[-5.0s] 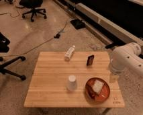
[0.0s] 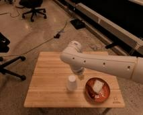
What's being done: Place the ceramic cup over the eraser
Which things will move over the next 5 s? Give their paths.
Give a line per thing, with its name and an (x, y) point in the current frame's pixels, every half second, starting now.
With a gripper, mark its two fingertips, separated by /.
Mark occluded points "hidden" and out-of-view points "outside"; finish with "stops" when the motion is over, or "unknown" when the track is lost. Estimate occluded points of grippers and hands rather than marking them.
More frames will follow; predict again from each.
robot's right gripper: (81, 79)/(78, 73) (81, 81)/(76, 72) (79, 82)/(74, 73) (77, 83)/(72, 74) (77, 84)/(72, 75) (78, 84)/(74, 75) (80, 86)/(73, 72) (77, 87)/(69, 74) (74, 88)/(66, 75) (72, 85)/(67, 75) (70, 80)/(69, 78)

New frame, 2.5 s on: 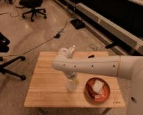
white ceramic cup: (72, 83) (72, 83) (72, 83) (72, 83) (72, 83) (72, 83) (72, 83) (72, 82) (73, 81) (73, 81) (71, 78)
robot's right gripper: (78, 84)/(74, 75) (80, 86)/(73, 72) (77, 87)/(69, 74) (74, 88)/(66, 75) (72, 85)/(67, 75) (70, 80)/(69, 78) (72, 81)/(69, 76) (74, 84)/(67, 72) (74, 82)/(68, 71) (72, 79)/(69, 75) (69, 72)/(69, 71)

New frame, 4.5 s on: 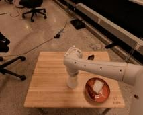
white ceramic cup: (73, 81) (71, 78) (73, 69) (74, 60) (77, 52) (82, 48) (87, 47) (92, 50) (94, 54) (94, 60) (94, 63)
robot's right gripper: (72, 79)/(69, 75) (69, 72)/(69, 71) (67, 63)/(67, 63) (70, 55)/(70, 54) (77, 49)/(77, 49) (80, 43)/(79, 43) (86, 44)/(85, 43) (91, 47)/(91, 46) (94, 50)/(93, 50) (94, 55)/(94, 54) (92, 63)/(90, 59)

